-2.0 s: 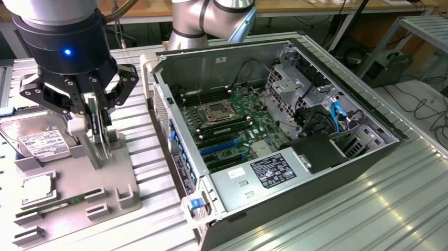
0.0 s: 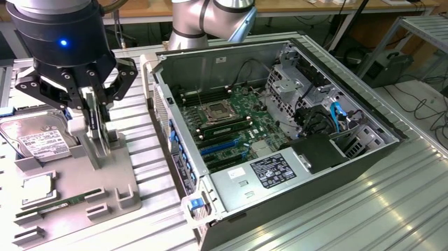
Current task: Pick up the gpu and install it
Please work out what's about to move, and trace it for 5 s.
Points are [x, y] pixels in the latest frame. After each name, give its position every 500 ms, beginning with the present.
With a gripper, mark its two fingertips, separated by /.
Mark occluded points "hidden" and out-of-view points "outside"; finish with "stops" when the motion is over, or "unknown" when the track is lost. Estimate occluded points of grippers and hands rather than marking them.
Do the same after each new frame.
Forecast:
graphics card with fan: [99, 124] [98, 122] [97, 120] [96, 116] [95, 113] [93, 111] [92, 108] [91, 106] [90, 104] [89, 102] [88, 99]
gripper: [106, 119]/[93, 121] [105, 117]/[92, 120] [104, 115]/[91, 117] [103, 112]/[90, 115] [102, 110]/[89, 112] [102, 107]/[88, 110] [101, 105]/[87, 108] [100, 103]/[86, 105] [99, 100]/[85, 103] [98, 98]/[84, 101] [97, 96]/[83, 98]

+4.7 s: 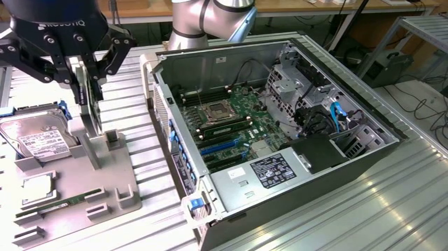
graphics card with fan: [89, 101] [87, 98] [86, 95] [85, 93] [84, 91] [84, 89] [83, 86] [82, 84] [80, 81] [82, 80] [85, 79]
gripper: [98, 97]/[84, 100] [97, 95]/[83, 97] [96, 93]/[82, 95] [96, 91]/[81, 93] [95, 89]/[80, 91] [94, 87]/[79, 89] [93, 84]/[78, 86] [92, 80]/[76, 82] stops

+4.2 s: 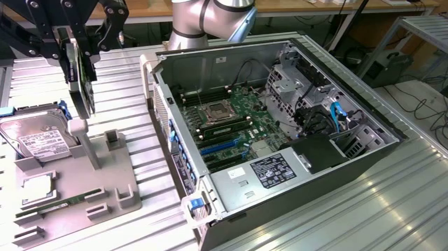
graphics card with fan: [80, 80] [83, 80] [87, 79] [90, 78] [96, 77] [102, 77] [107, 76] [112, 75] [116, 74] [121, 74] [125, 73]
gripper: [91, 79]/[76, 81] [91, 79]/[76, 81] [96, 78]/[81, 80] [102, 77]/[87, 79] [108, 77]/[93, 78] [112, 76]/[98, 78] [117, 75]/[102, 77] [121, 75]/[107, 76] [125, 74]/[110, 76] [128, 74]/[114, 75] [132, 73]/[118, 75]

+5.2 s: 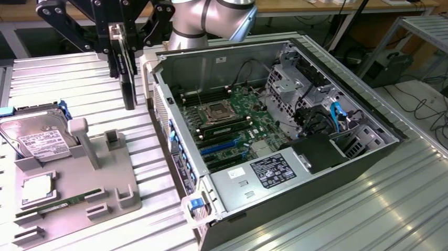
graphics card with fan: [127, 73] [132, 72] [137, 71] [141, 71] [144, 70] [148, 70] [152, 69] [155, 68] [158, 68] [161, 67] [163, 67]
gripper: [134, 73]/[120, 74] [138, 72]/[125, 74] [142, 72]/[129, 73] [146, 71]/[133, 73] [149, 71]/[136, 72] [153, 70]/[140, 72] [156, 70]/[143, 71] [160, 69]/[147, 71] [162, 69]/[150, 70] [165, 68]/[152, 70] [167, 68]/[155, 69]

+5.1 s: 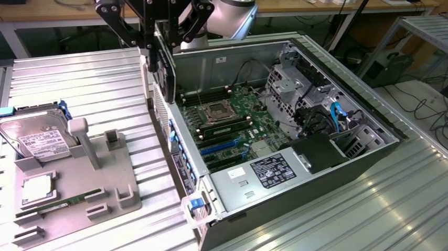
graphics card with fan: [164, 67] [166, 66] [175, 65] [187, 64] [203, 62] [221, 59] [233, 57] [239, 56] [242, 56] [245, 55] [250, 55]
gripper: [168, 68]/[156, 69] [170, 67]/[158, 69] [174, 67]/[162, 68] [189, 65]/[178, 66] [199, 63]/[188, 65] [224, 60]/[214, 61] [236, 59]/[226, 60] [238, 59]/[229, 60] [242, 59]/[232, 60] [243, 58]/[234, 60] [248, 58]/[239, 59]

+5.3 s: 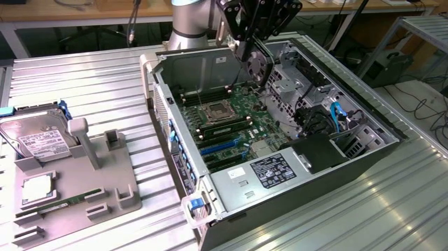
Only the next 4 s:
graphics card with fan: [253, 54] [257, 54] [262, 53] [268, 52] [274, 51] [279, 50] stops
gripper: [252, 58]/[243, 59] [256, 57]/[247, 59] [261, 56]/[253, 58] [269, 54]/[260, 56] [276, 54]/[268, 55] stops

